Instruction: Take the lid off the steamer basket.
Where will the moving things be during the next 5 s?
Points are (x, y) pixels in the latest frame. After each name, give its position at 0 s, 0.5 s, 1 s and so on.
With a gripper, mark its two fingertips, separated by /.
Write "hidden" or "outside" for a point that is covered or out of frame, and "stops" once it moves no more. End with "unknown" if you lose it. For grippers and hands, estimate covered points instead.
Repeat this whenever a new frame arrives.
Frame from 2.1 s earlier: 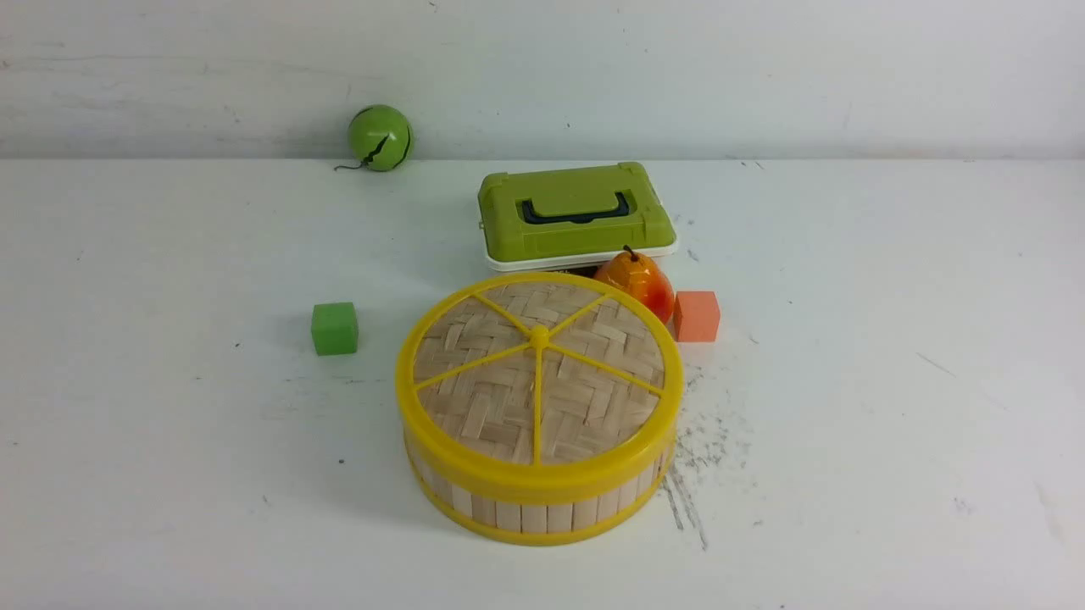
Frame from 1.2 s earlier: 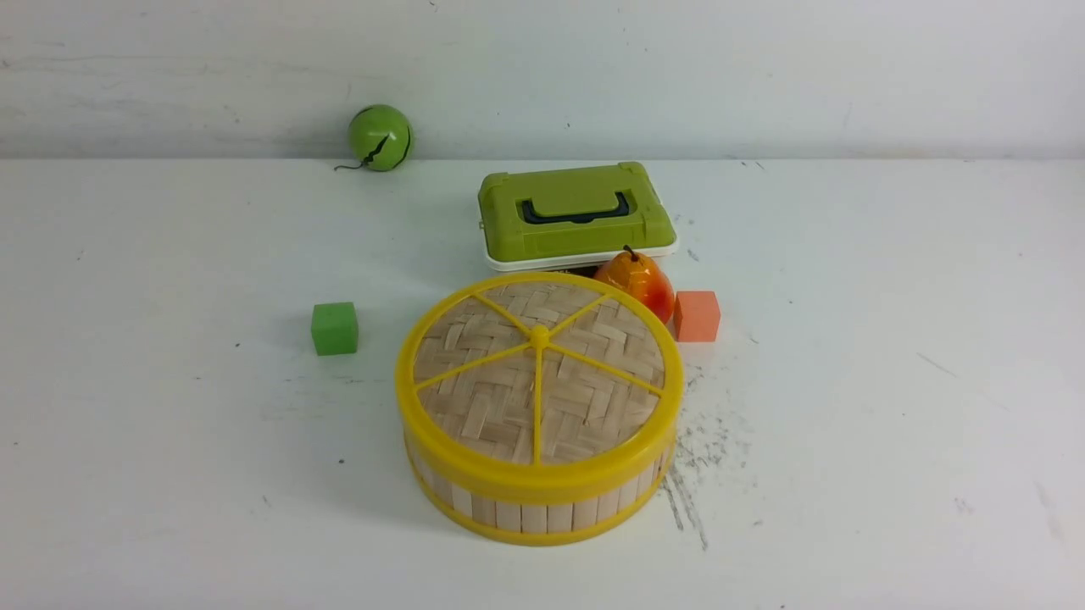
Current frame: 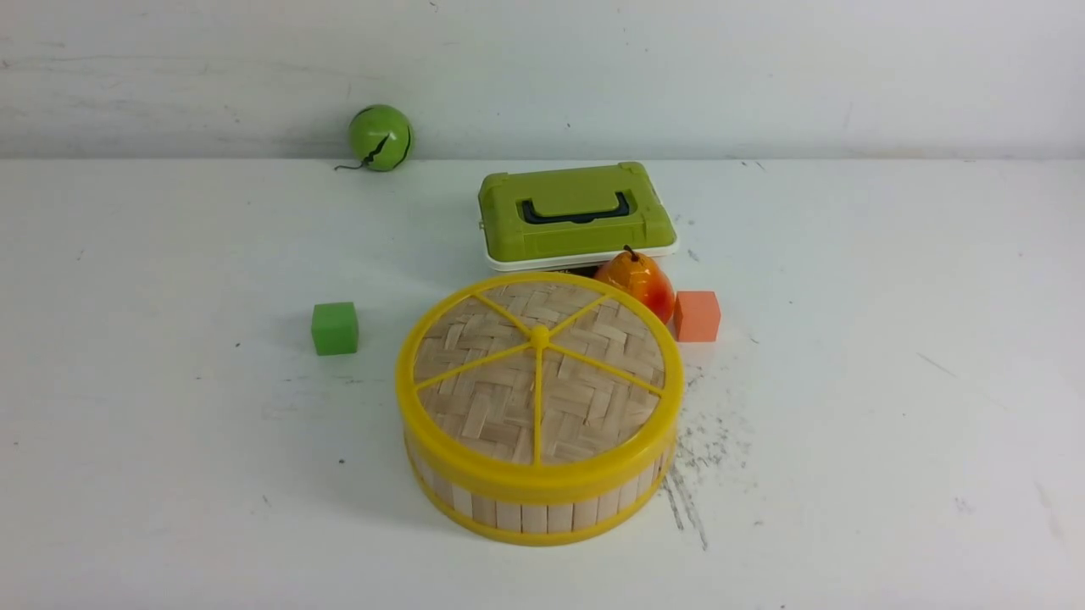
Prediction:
yellow-rimmed woven steamer lid: (539, 380) (539, 380) (539, 380) (539, 380) (539, 380) (539, 380) (539, 380) (663, 371) (896, 354) (920, 379) (891, 414)
robot's right gripper: outside outside outside (918, 270)/(919, 268) (617, 277)/(622, 271) (524, 322)/(560, 294) (527, 340)/(548, 324) (549, 273)/(562, 263) (874, 245)/(891, 236) (898, 375)/(915, 371) (860, 413)/(877, 409)

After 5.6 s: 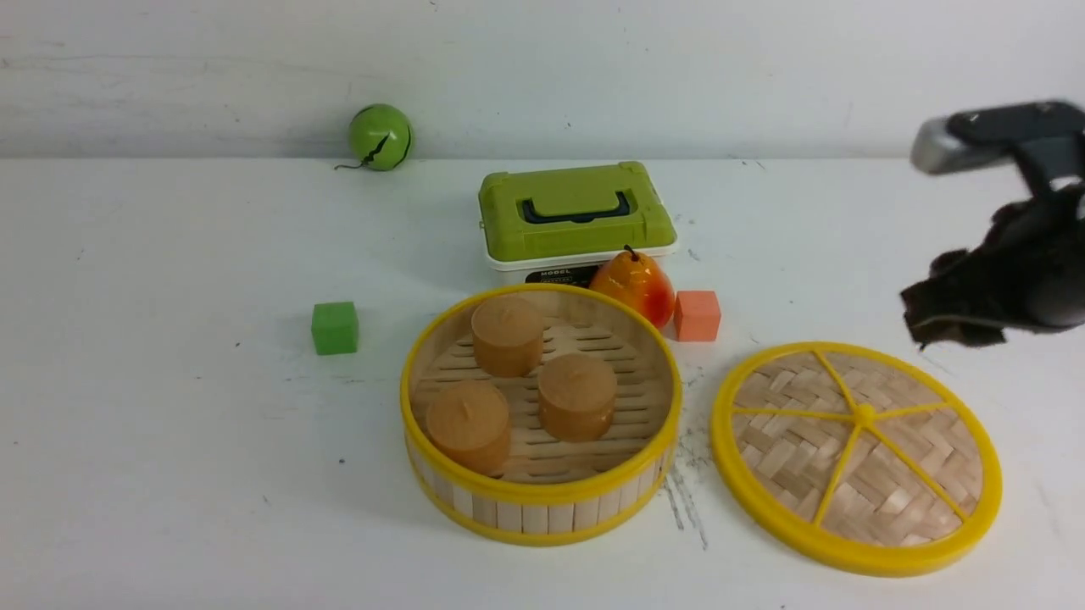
robot's right gripper: (905, 330)/(952, 320) outside outside outside outside outside outside stops

